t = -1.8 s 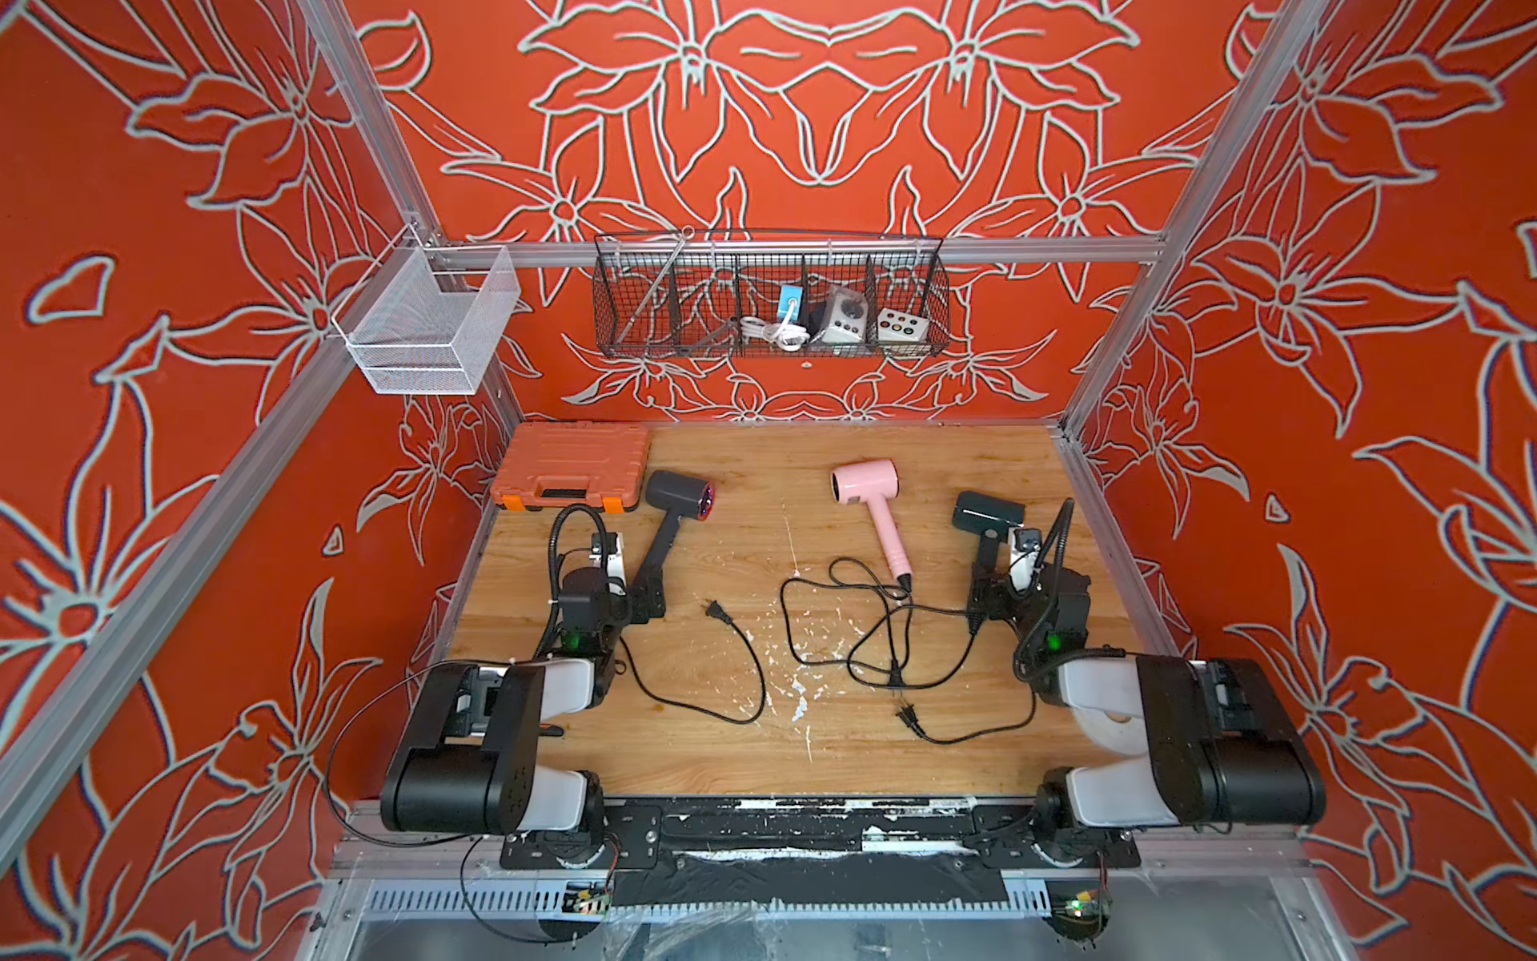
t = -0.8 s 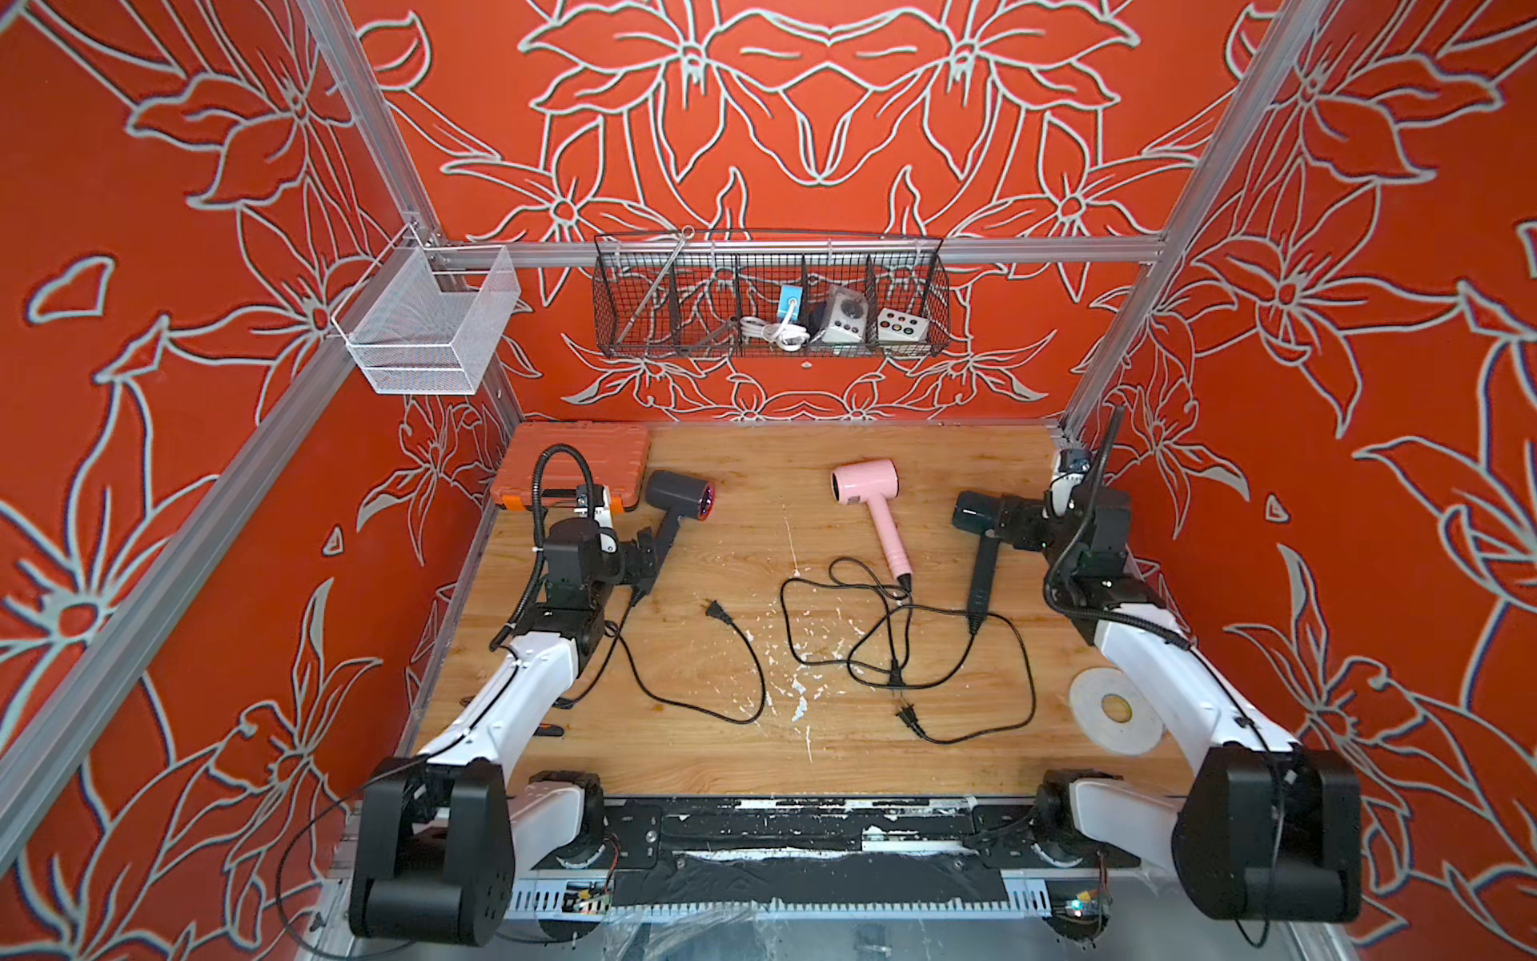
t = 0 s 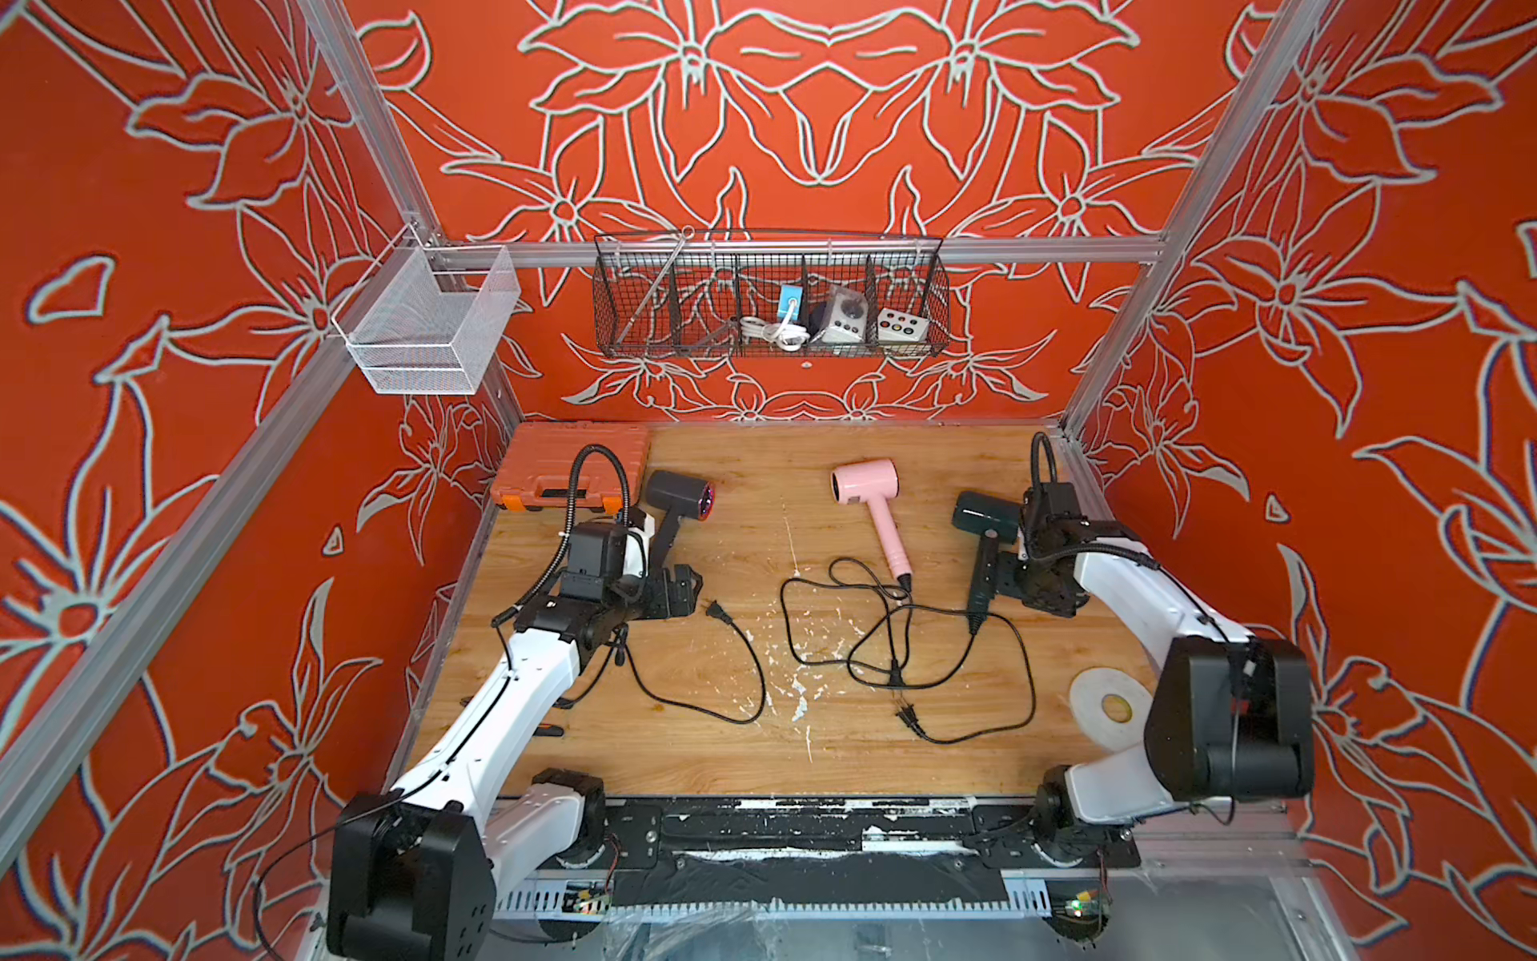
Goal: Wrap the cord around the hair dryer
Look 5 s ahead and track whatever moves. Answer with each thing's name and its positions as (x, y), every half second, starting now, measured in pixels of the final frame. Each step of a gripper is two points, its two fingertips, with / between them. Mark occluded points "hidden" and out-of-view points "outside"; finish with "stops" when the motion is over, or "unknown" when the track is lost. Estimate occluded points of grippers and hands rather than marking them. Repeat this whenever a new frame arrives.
dark green hair dryer: (987, 533) (987, 533) (990, 533) (983, 530) (966, 519) (958, 520) (960, 532) (958, 529) (958, 529) (961, 524) (940, 518)
robot's left gripper: (644, 584)/(699, 581) (649, 588)/(704, 585) (649, 589)/(705, 585) (649, 591)/(705, 587) (650, 577)/(705, 573) (659, 563)/(713, 561) (664, 565)/(716, 565) (664, 573)/(717, 573) (664, 572)/(717, 572) (663, 578)/(715, 578) (677, 556)/(726, 558)
robot's right gripper: (986, 589)/(1041, 602) (972, 597)/(1015, 608) (973, 592)/(995, 598) (972, 588)/(993, 592) (966, 566)/(988, 567) (960, 557)/(982, 556) (963, 577)/(984, 576) (957, 591)/(990, 589) (952, 573)/(985, 574) (958, 576)/(979, 577) (956, 538)/(977, 535)

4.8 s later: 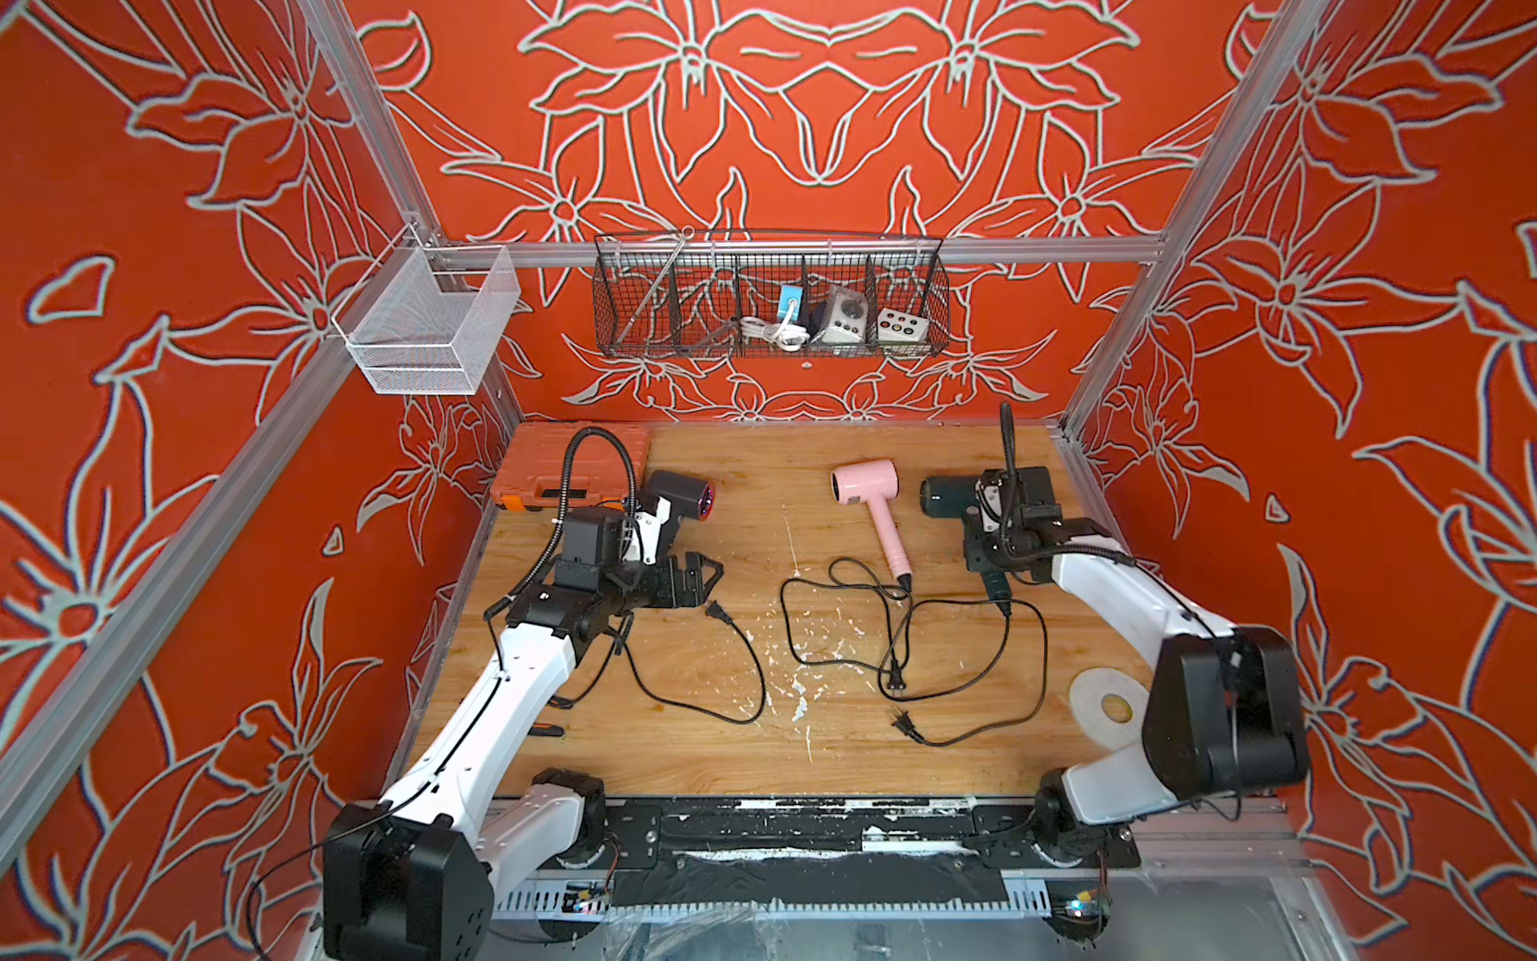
dark green hair dryer: (965, 517) (901, 521) (846, 548) (817, 588) (797, 595) (788, 590) (780, 579) (748, 549) (733, 530) (723, 511) (713, 487)
black power cord: (968, 661) (956, 664) (948, 668) (943, 668) (941, 667) (935, 664) (926, 659) (913, 633) (902, 613) (897, 603) (889, 593)
robot's left gripper: (669, 571)/(720, 571) (695, 532)/(739, 542) (735, 554)/(757, 570) (756, 569)/(775, 585) (764, 576)/(786, 590) (774, 586)/(793, 597) (763, 568)/(791, 581) (714, 532)/(753, 548) (705, 521)/(746, 538) (696, 492)/(739, 513) (680, 474)/(726, 500)
robot's right gripper: (967, 552)/(988, 552) (913, 548)/(931, 537) (875, 583)/(885, 561) (854, 612)/(859, 585) (839, 612)/(843, 585) (827, 603)/(831, 577) (824, 588)/(834, 551) (902, 530)/(943, 495) (895, 583)/(925, 559) (880, 589)/(904, 565) (888, 577)/(911, 556)

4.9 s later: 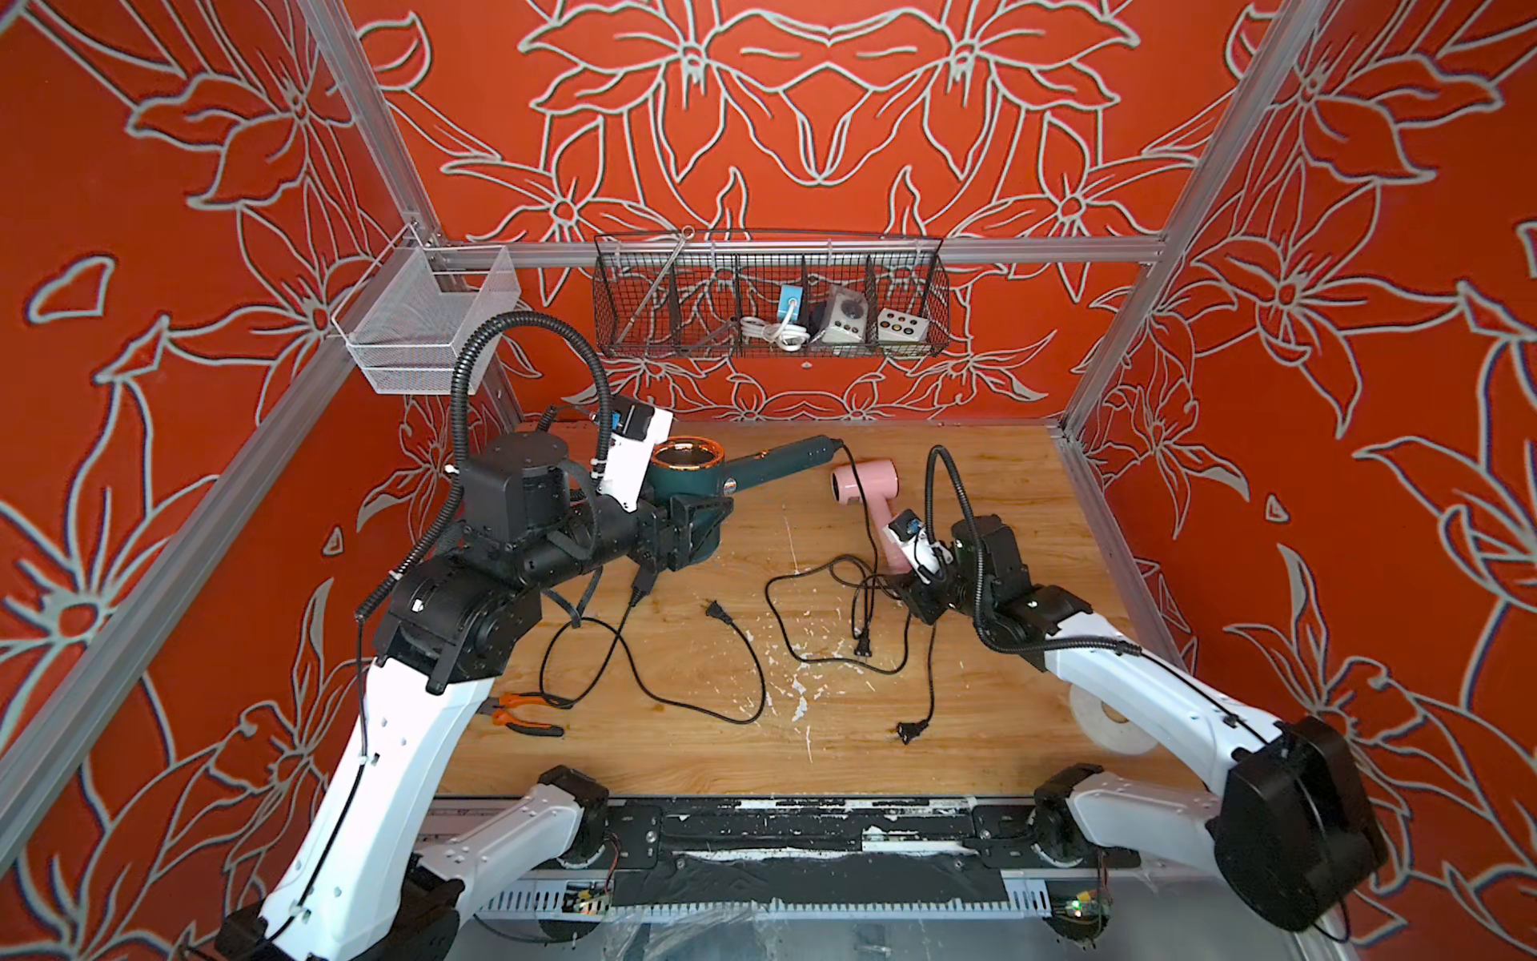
dark green hair dryer: (713, 488) (712, 484) (708, 480) (705, 476) (697, 467) (690, 473) (694, 474) (674, 449) (651, 418) stops
black power cord: (891, 593) (882, 590) (879, 586) (889, 567) (931, 503) (940, 520) (934, 532) (901, 530) (880, 519) stops
robot's left gripper: (682, 476)/(727, 501) (679, 471)/(725, 498) (677, 468)/(723, 495) (673, 465)/(720, 492) (665, 449)/(715, 475) (663, 467)/(712, 490) (681, 476)/(718, 492) (653, 444)/(695, 461) (618, 419)/(669, 434) stops
robot's right gripper: (887, 578)/(910, 557) (879, 580)/(899, 558) (868, 581)/(887, 568) (877, 575)/(879, 573) (957, 463)/(961, 461) (1004, 419)/(1009, 417) (972, 537)/(976, 535) (905, 582)/(918, 570) (902, 589)/(937, 564) (910, 596)/(941, 576) (927, 581)/(929, 580)

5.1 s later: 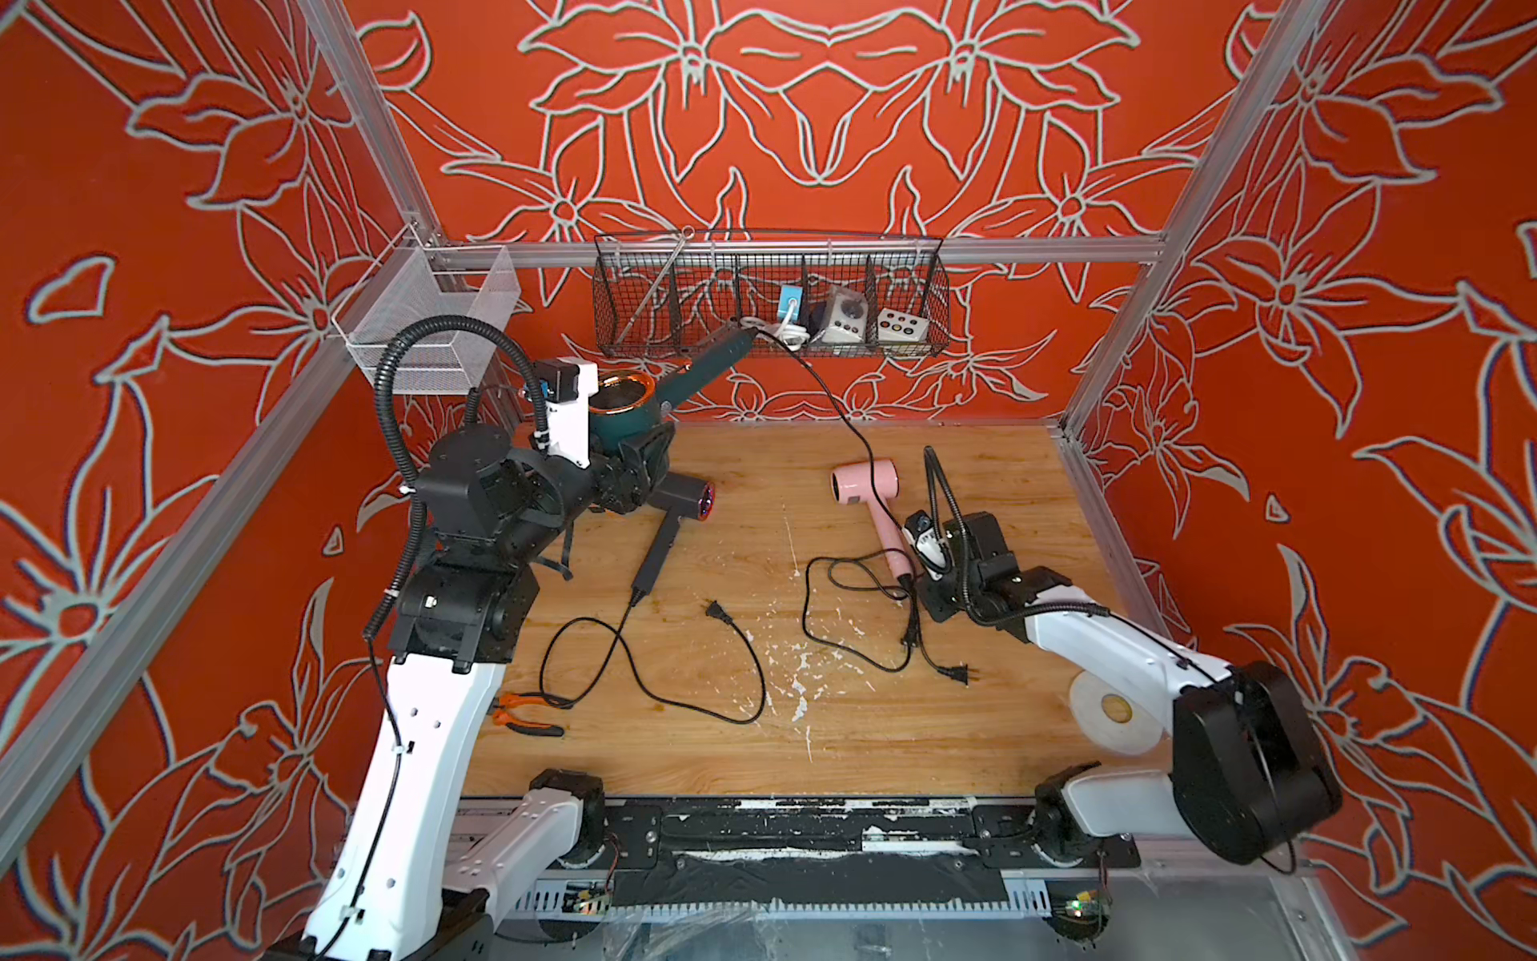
dark green hair dryer: (648, 408) (706, 440) (745, 473) (748, 496) (768, 530) (788, 564) (801, 573) (803, 545) (805, 517) (800, 490) (782, 467)
black power cord: (881, 507) (926, 537) (924, 562) (915, 573) (920, 582) (926, 591) (929, 589) (928, 573) (927, 557) (914, 544) (882, 536)
robot's left gripper: (615, 408)/(668, 426) (683, 435)/(720, 450) (725, 473)/(755, 491) (700, 467)/(738, 479) (750, 489)/(775, 510) (780, 538)/(790, 579) (789, 573)/(795, 605) (800, 547)/(803, 576) (793, 501)/(797, 524) (791, 479)/(800, 492) (759, 455)/(774, 463)
robot's right gripper: (928, 579)/(930, 578) (953, 512)/(956, 509) (923, 543)/(925, 539) (932, 564)/(933, 559) (946, 533)/(947, 528) (950, 505)/(951, 501) (913, 486)/(915, 483) (920, 478)/(922, 476) (921, 508)/(923, 508) (882, 561)/(884, 560) (875, 593)/(877, 591)

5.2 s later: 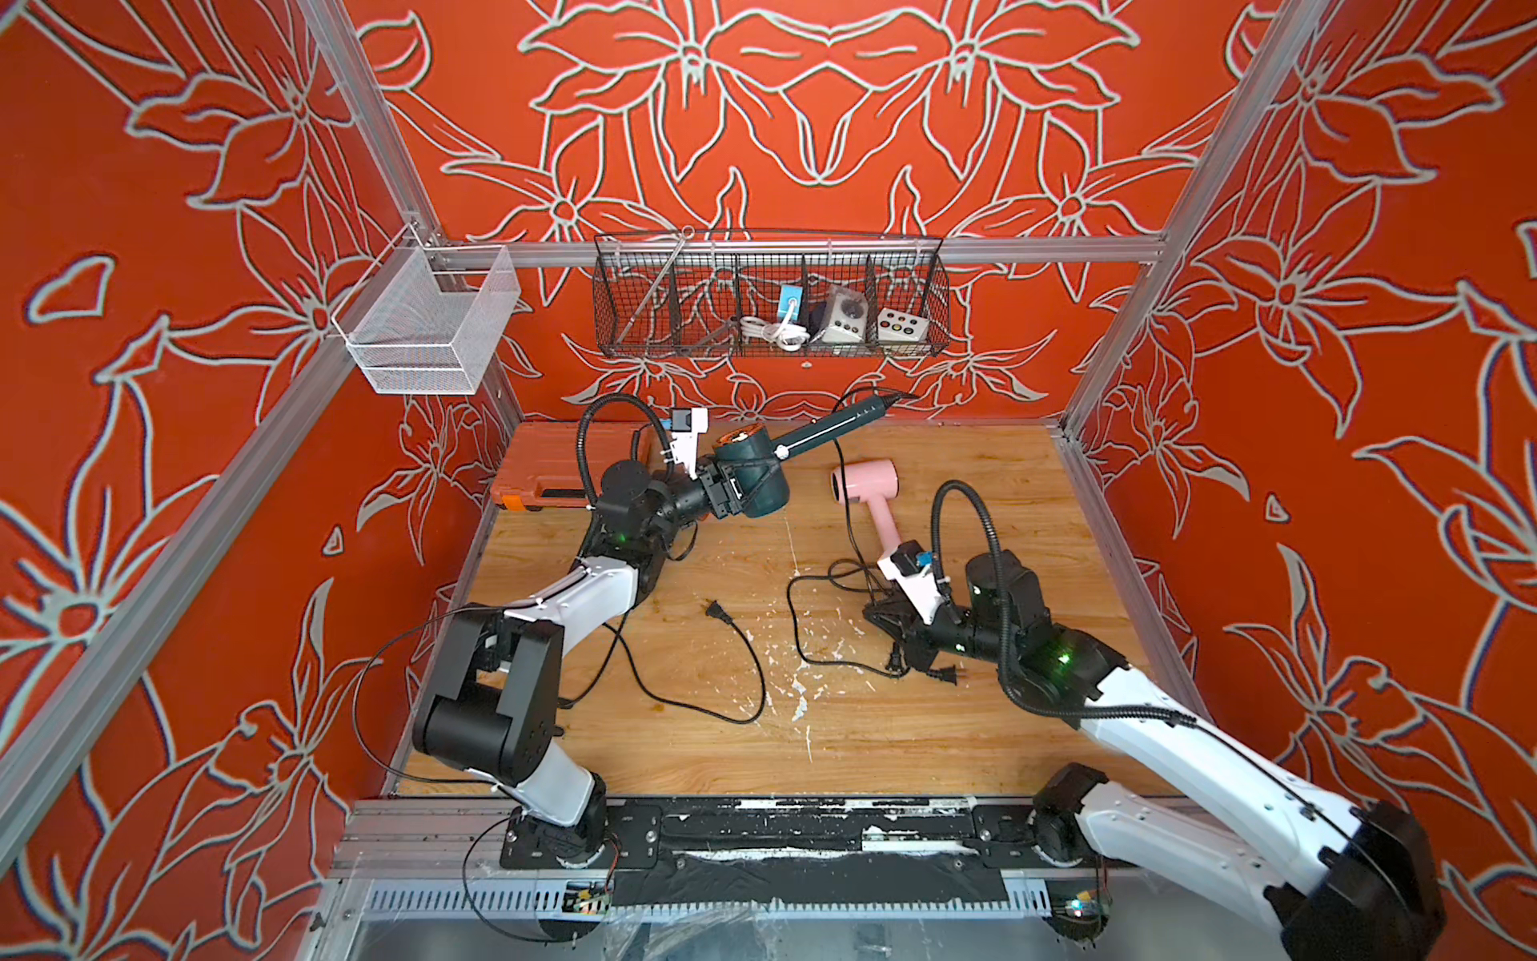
dark green hair dryer: (776, 459) (772, 471) (771, 504) (779, 563) (792, 591) (806, 565) (808, 533) (805, 502) (802, 471) (812, 483) (829, 494)
black power cord: (872, 533) (861, 543) (872, 565) (900, 592) (924, 589) (937, 564) (934, 546) (919, 540) (904, 534) (912, 544) (921, 559)
robot's left gripper: (759, 456)/(774, 461) (756, 453)/(773, 457) (756, 490)/(784, 502) (765, 556)/(790, 582) (778, 577)/(795, 609) (801, 544)/(808, 577) (792, 508)/(795, 535) (791, 475)/(797, 495) (789, 464)/(797, 476) (806, 481)/(813, 491) (817, 495)/(826, 504)
robot's right gripper: (865, 612)/(867, 610) (832, 646)/(834, 642) (871, 605)/(873, 600) (905, 525)/(907, 521) (914, 493)/(916, 489) (918, 475)/(920, 472) (920, 461)/(922, 460) (889, 509)/(890, 508) (860, 540)/(863, 538) (889, 541)/(892, 539) (899, 545)/(902, 543)

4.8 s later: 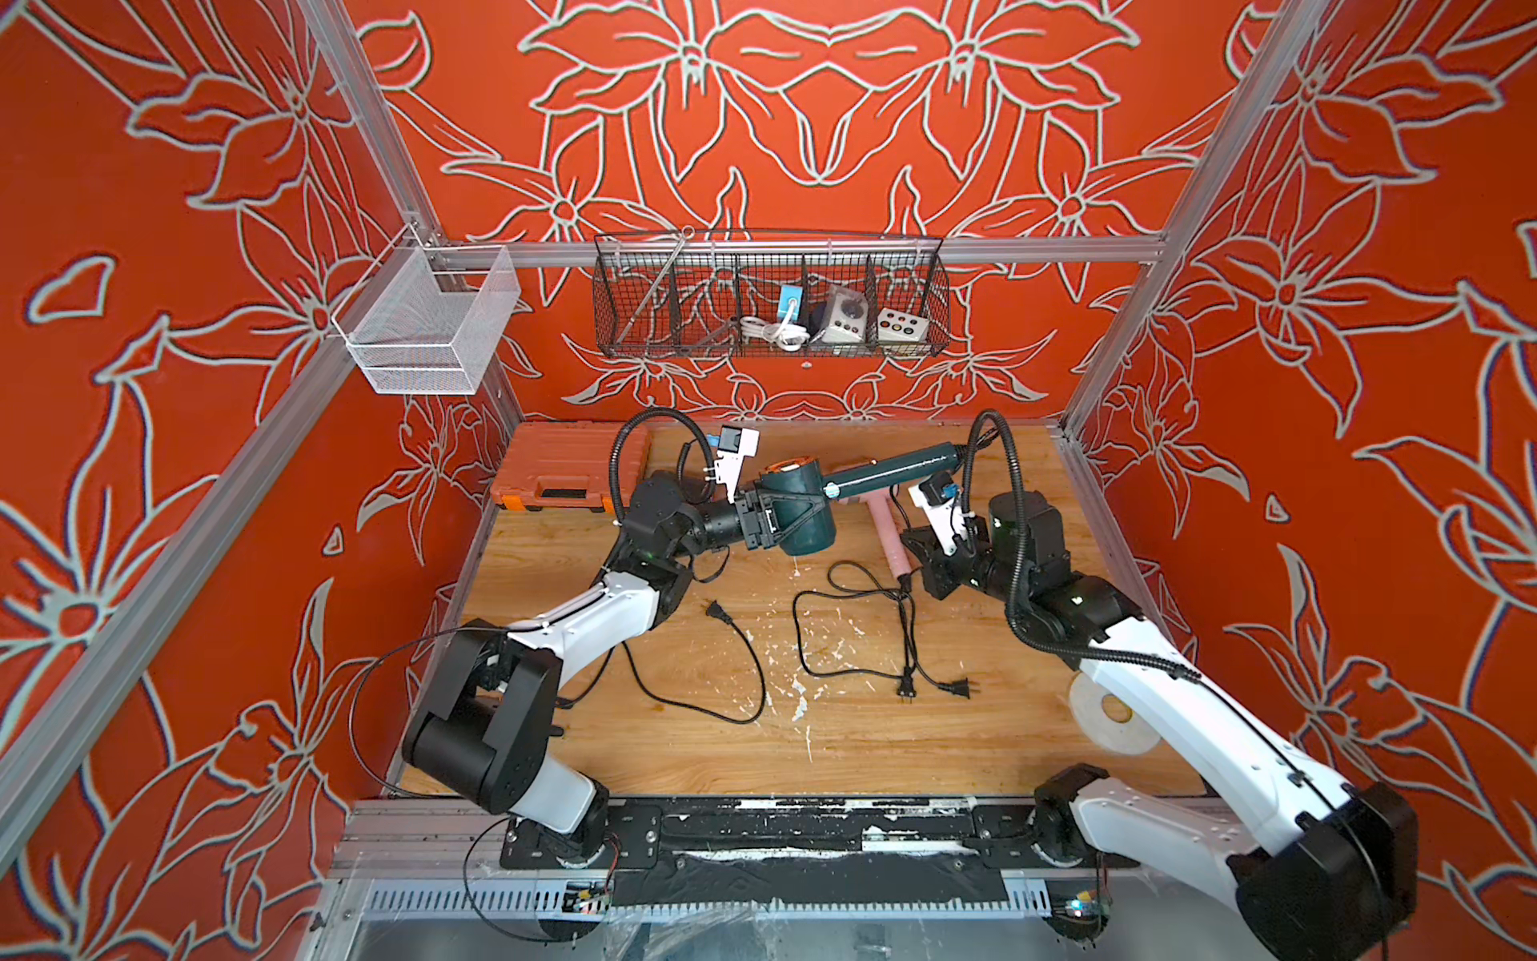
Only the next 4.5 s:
dark green hair dryer: (826, 497) (836, 488) (781, 460) (736, 464) (697, 460) (716, 409) (761, 396) (788, 437) (809, 488) (831, 538)
black power cord: (920, 560) (925, 557) (930, 547) (961, 538) (975, 526) (960, 512) (929, 529) (933, 555) (947, 583) (961, 610)
robot's left gripper: (814, 493)/(822, 503) (821, 479)/(832, 489) (752, 441)/(768, 441) (698, 466)/(726, 476) (660, 463)/(694, 464) (700, 396)/(718, 406) (735, 374)/(741, 380) (804, 441)/(810, 459) (809, 487)/(815, 509) (827, 514)/(828, 540)
robot's right gripper: (903, 536)/(905, 534) (878, 577)/(881, 574) (896, 586)/(899, 584) (1038, 499)/(1042, 499) (1076, 499)/(1080, 499) (986, 474)/(990, 472) (911, 534)/(913, 530) (900, 526)/(900, 521) (921, 492)/(921, 488) (942, 469)/(944, 464)

